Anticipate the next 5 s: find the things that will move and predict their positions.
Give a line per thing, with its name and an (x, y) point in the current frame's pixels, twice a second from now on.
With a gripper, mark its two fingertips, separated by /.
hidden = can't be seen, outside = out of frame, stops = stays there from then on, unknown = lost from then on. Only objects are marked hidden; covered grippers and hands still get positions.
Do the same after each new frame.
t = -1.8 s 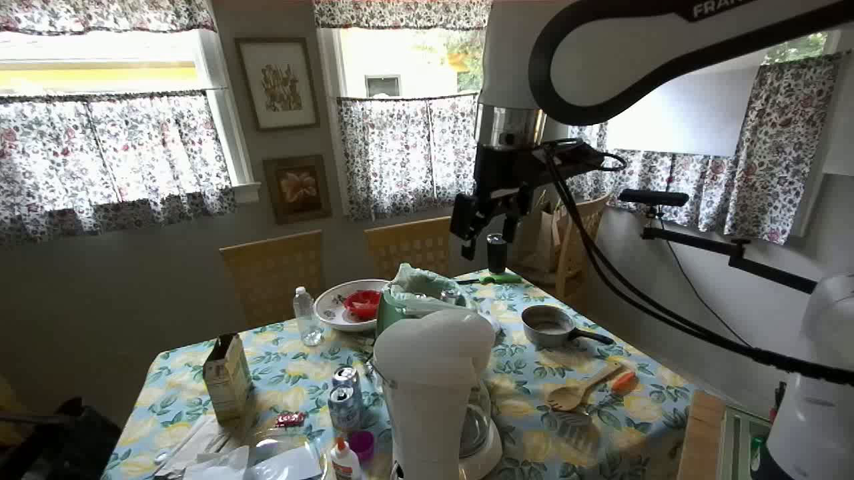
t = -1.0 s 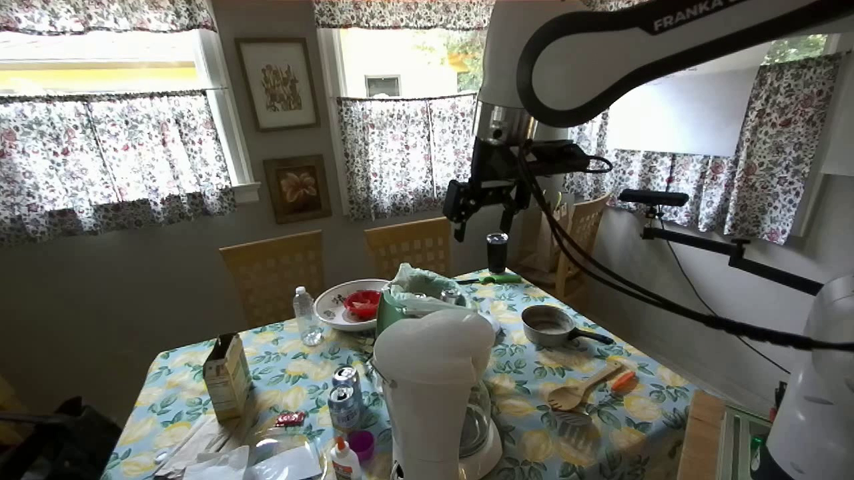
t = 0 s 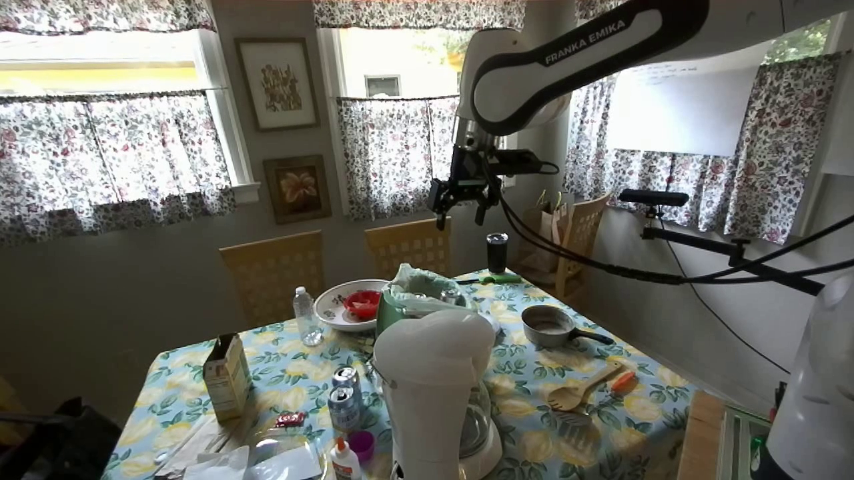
gripper: (478, 223)/(442, 228) (482, 221)/(445, 220) (479, 229)/(445, 228) (475, 235)/(446, 240) (477, 237)/(446, 241) (480, 255)/(447, 255) (474, 260)/(442, 258) (471, 256)/(441, 260) (469, 250)/(445, 259) (468, 250)/(445, 260) (466, 251)/(451, 265)

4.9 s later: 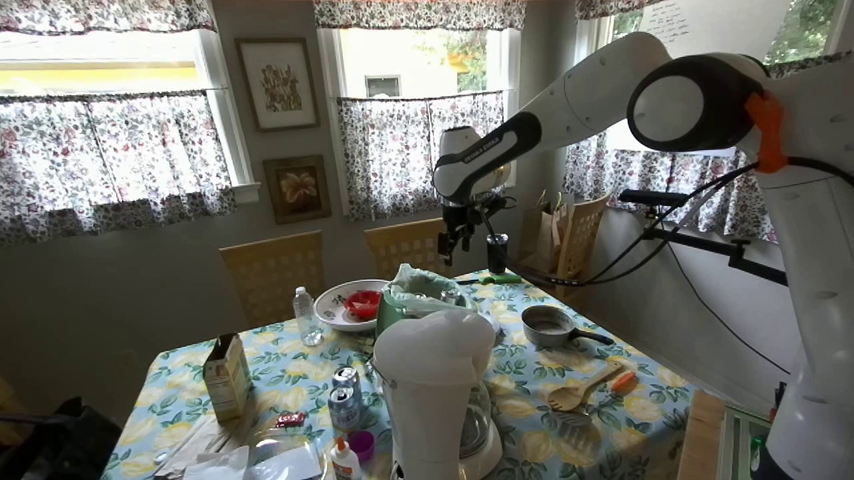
tall silver can: (446, 311) (446, 311) (446, 311) (446, 311) (446, 311) (446, 311) (446, 311) (445, 309) (443, 296) (448, 281) (463, 274)
gripper: (467, 250)/(450, 264) (454, 258)/(447, 275) (441, 268)/(446, 286) (441, 279)/(451, 296) (443, 280)/(455, 297) (444, 282)/(457, 299) (446, 289)/(457, 303) (446, 290)/(454, 301) (444, 275)/(449, 287) (454, 257)/(456, 268) (469, 244)/(470, 256)

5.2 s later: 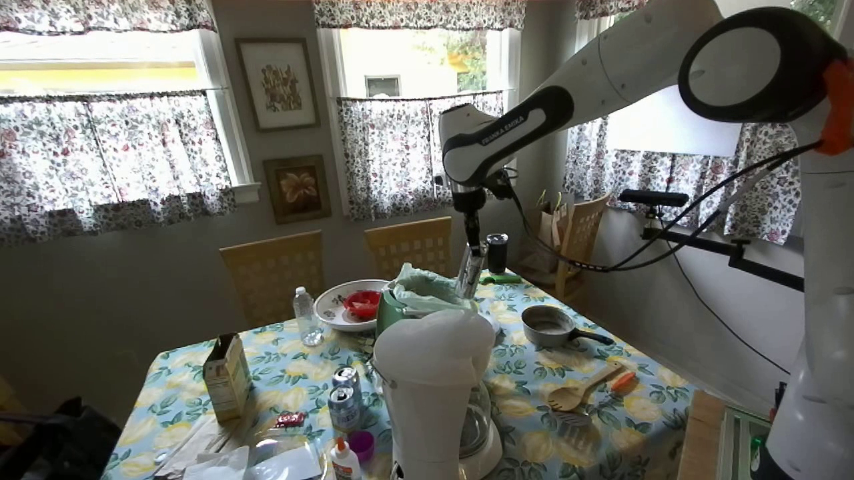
tall silver can: (470, 272) (492, 277) (506, 289) (503, 303) (499, 318) (500, 326) (503, 332) stops
gripper: (477, 242)/(478, 254) (497, 249)/(498, 261) (511, 261)/(513, 274) (501, 276)/(504, 289) (499, 289)/(503, 303) (501, 301)/(505, 315) (503, 306)/(507, 320) (504, 308)/(509, 322) (506, 308)/(510, 322) (505, 307)/(511, 324) (498, 300)/(505, 321)

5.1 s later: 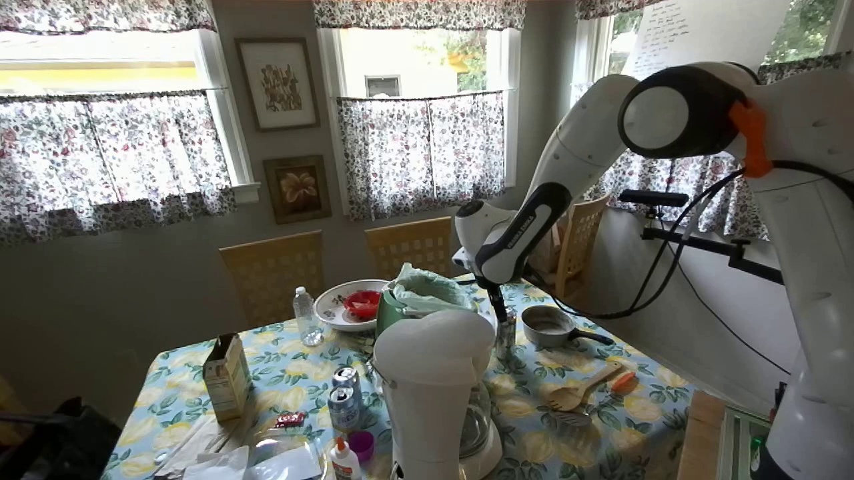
gripper: (496, 297)/(503, 319) (478, 269)/(480, 291) (451, 257)/(454, 277) (438, 257)/(442, 275) (429, 266)/(437, 283) (420, 275)/(428, 293) (413, 283)/(421, 301) (413, 291)/(418, 303) (415, 294)/(416, 298) (418, 296)/(421, 301) (428, 302)/(432, 307)

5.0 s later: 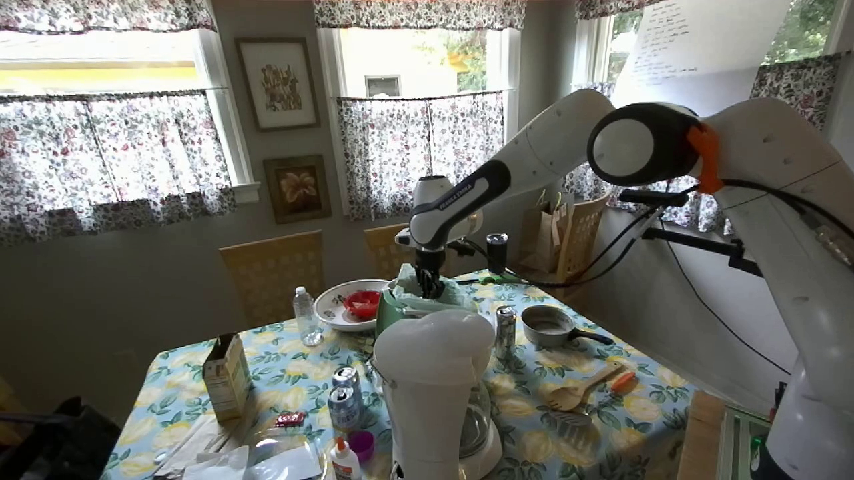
gripper: (428, 302)/(432, 307) (438, 309)/(445, 315) (434, 292)/(448, 308) (435, 289)/(446, 305) (434, 296)/(443, 312) (429, 298)/(437, 313) (432, 304)/(444, 315) (432, 302)/(449, 310) stops

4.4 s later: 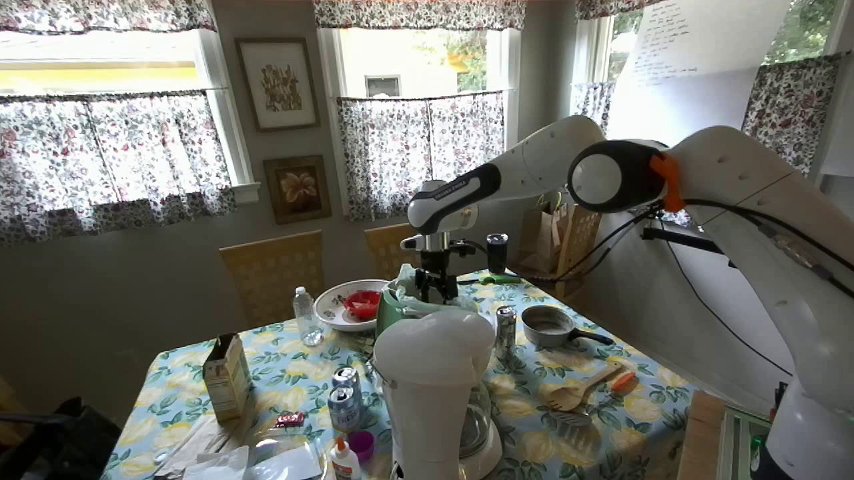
gripper: (428, 305)/(448, 312) (424, 307)/(451, 311) (421, 316)/(451, 318) (424, 323)/(447, 324) (426, 321)/(439, 322) (430, 317)/(432, 317) (418, 314)/(437, 316) (416, 317)/(447, 319) (416, 325)/(448, 327) (422, 333)/(447, 335) (423, 330)/(443, 332)

